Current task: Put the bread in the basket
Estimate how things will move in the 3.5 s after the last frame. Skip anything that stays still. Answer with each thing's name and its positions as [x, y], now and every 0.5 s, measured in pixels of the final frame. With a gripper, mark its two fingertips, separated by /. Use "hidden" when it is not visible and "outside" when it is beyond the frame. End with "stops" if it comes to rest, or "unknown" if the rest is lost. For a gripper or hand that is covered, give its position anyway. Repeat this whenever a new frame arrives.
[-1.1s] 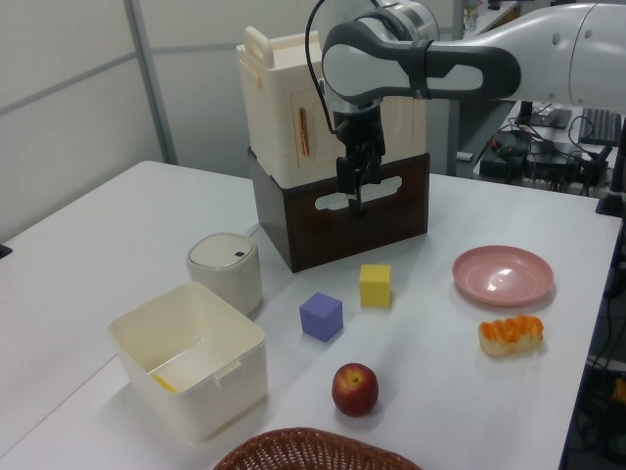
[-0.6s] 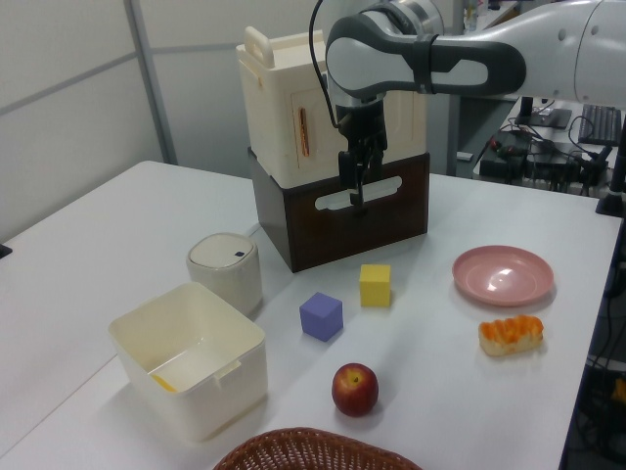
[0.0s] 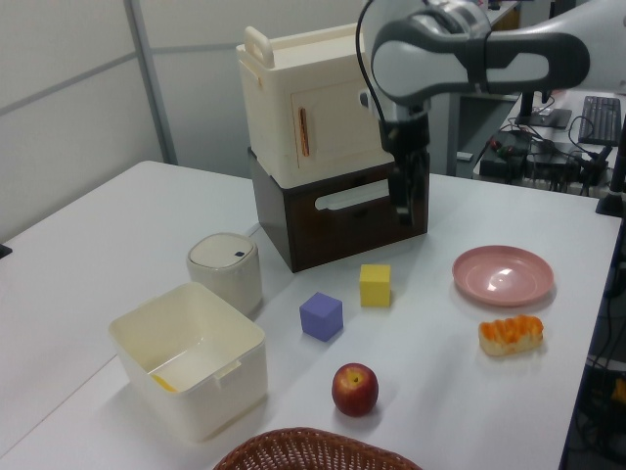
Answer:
orange-topped bread roll: [511, 335] [511, 335] [511, 335] [506, 332] [456, 331] [392, 363] [343, 448] [320, 461]
gripper: [419, 196]/[406, 220] [471, 252]/[473, 273] [499, 292]/[504, 314] [507, 323]/[510, 336] [469, 294]/[470, 298] [393, 351]/[393, 355] [346, 429]/[342, 442] [335, 310]/[319, 345]

